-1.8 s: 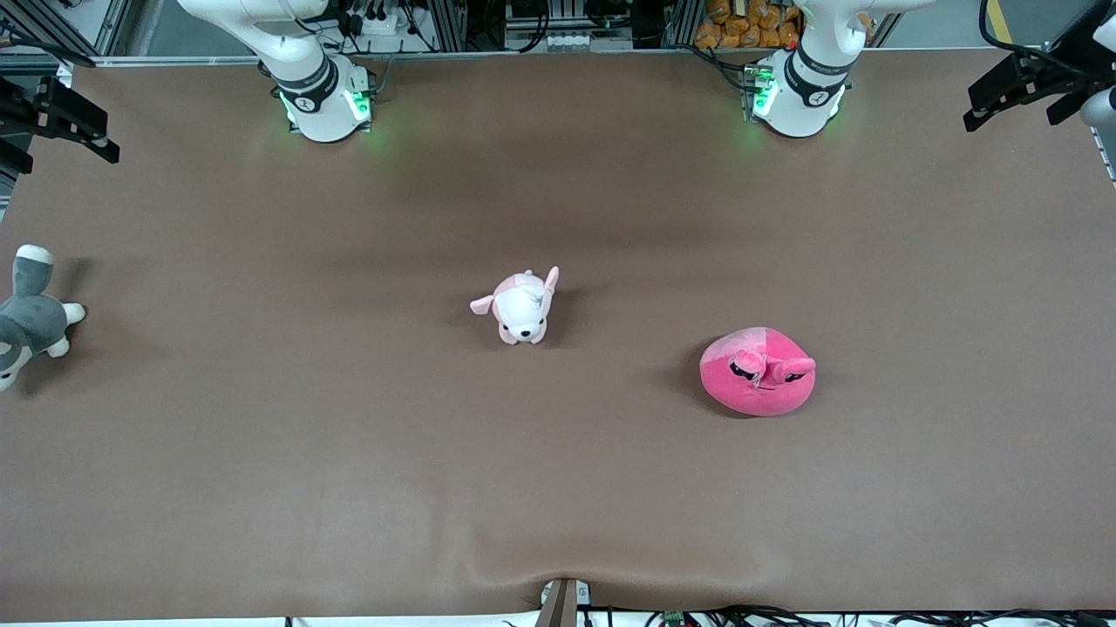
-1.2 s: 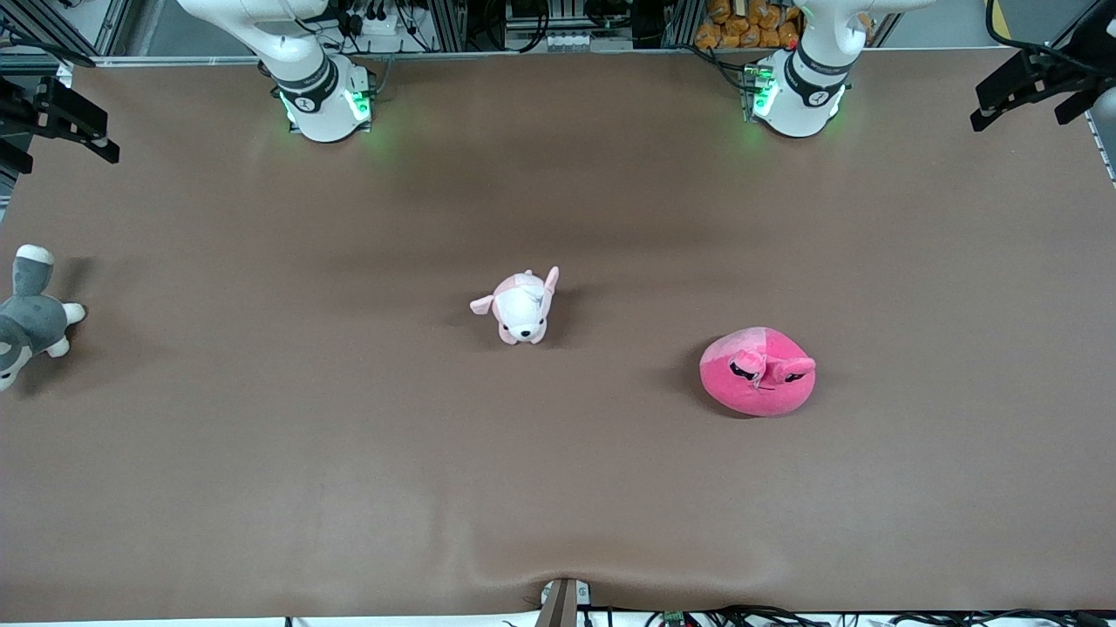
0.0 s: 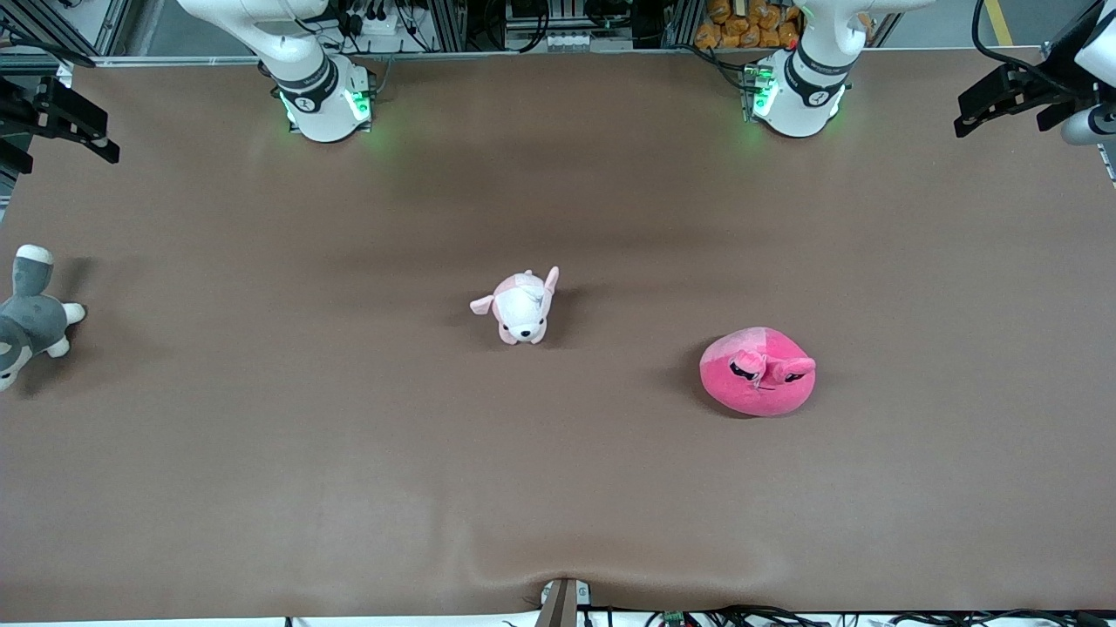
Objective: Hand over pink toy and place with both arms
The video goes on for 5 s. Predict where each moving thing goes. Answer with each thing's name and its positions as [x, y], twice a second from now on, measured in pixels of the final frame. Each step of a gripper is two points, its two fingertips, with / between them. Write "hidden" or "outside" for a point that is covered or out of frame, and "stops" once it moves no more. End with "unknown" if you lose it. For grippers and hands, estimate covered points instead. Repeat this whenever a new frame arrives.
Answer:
robot's left gripper: [962, 134]/[1040, 126] [959, 136]/[1035, 126] [953, 139]/[1029, 129] [943, 155]/[1015, 141] [929, 181]/[993, 156] [926, 209]/[972, 167] [906, 236]/[928, 183] [882, 279]/[881, 221] [856, 333]/[841, 276] [856, 367]/[836, 312] [814, 393]/[791, 340]

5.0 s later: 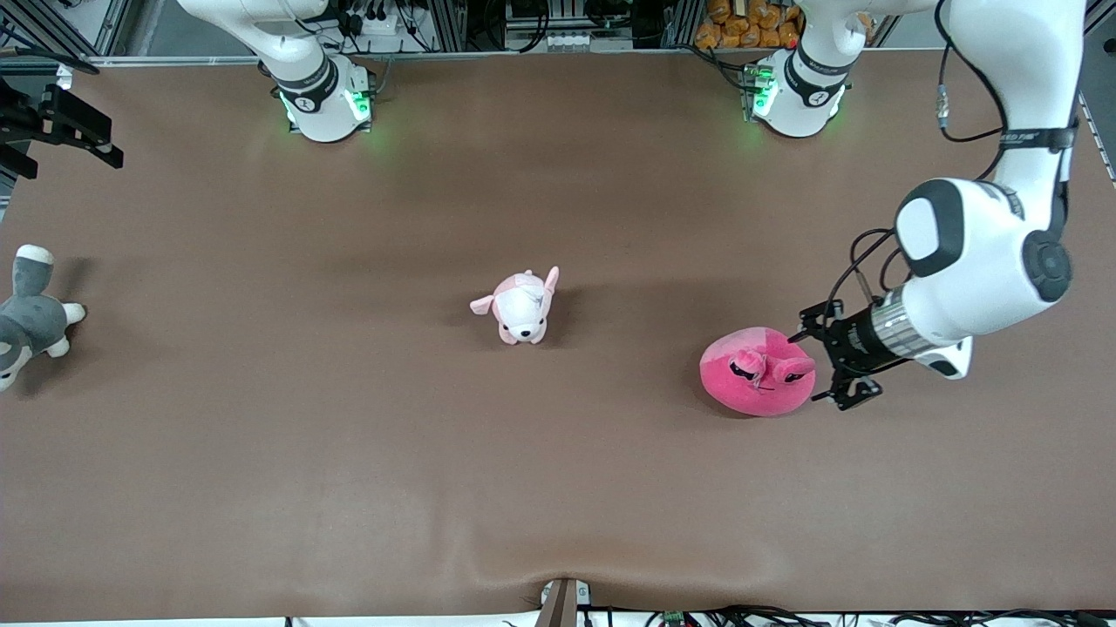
round bright pink plush toy: [757, 371] [757, 371] [757, 371] [755, 370] [750, 368] [727, 349] [666, 322] [592, 293] [544, 278] [537, 276] [531, 275]
robot's left gripper: [816, 392]/[794, 340] [804, 391]/[785, 341] [794, 383]/[781, 344] [785, 367]/[782, 357] [773, 358]/[771, 350] [759, 331]/[758, 324] [690, 302]/[688, 294] [608, 268]/[606, 260] [557, 248]/[554, 240] [540, 237]/[538, 230] [541, 240]/[538, 231]
robot's right gripper: [39, 171]/[119, 161] [39, 171]/[118, 161] [39, 171]/[118, 161] [39, 178]/[118, 169] [33, 223]/[108, 217] [37, 234]/[111, 236] [185, 200]/[226, 239] [368, 183]/[383, 247] [492, 203]/[489, 268] [511, 232]/[507, 262] [506, 245]/[505, 255]

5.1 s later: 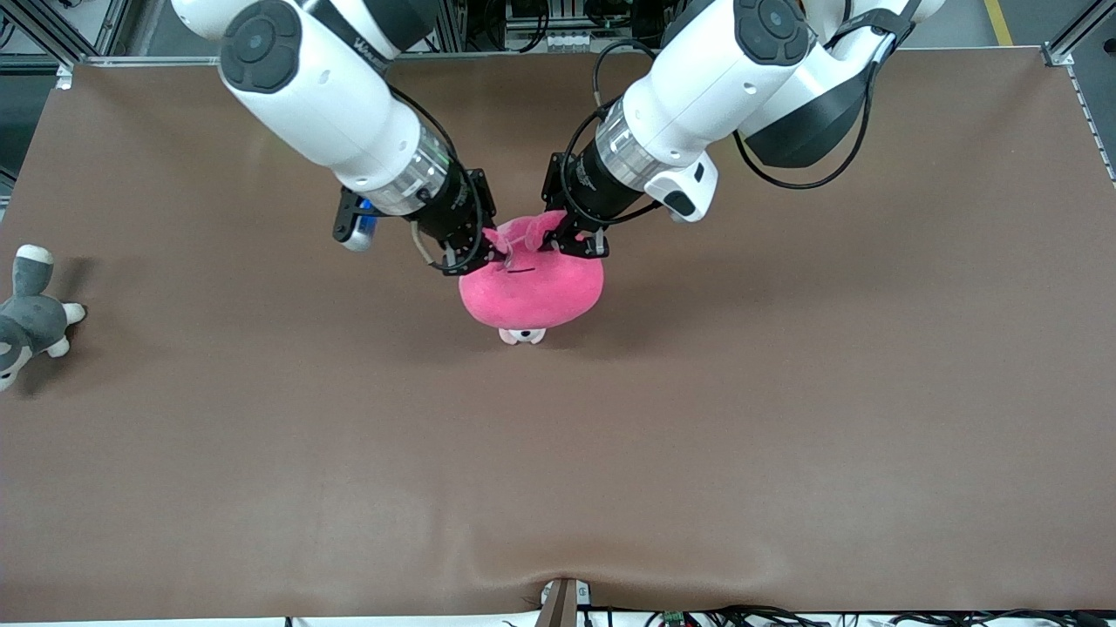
round bright pink plush toy: [530, 275] [419, 307] [285, 330] [242, 331] stops
robot's left gripper: [543, 243]/[539, 232] [602, 253]/[591, 199] [731, 252]/[743, 191] [831, 231]/[876, 185] [901, 223]/[966, 198] [902, 230]/[970, 213] [898, 213]/[966, 200] [922, 189]/[994, 182] [937, 171]/[1011, 165] [957, 162]/[1033, 154] [972, 159]/[1049, 150]
robot's right gripper: [502, 249]/[500, 257] [407, 289]/[405, 297] [248, 313]/[248, 321] [182, 323]/[183, 329] [197, 304]/[201, 325] [134, 290]/[147, 346] [149, 233]/[180, 285] [103, 160]/[175, 171] [74, 170]/[149, 169] [30, 164]/[107, 153] [24, 164]/[104, 154]

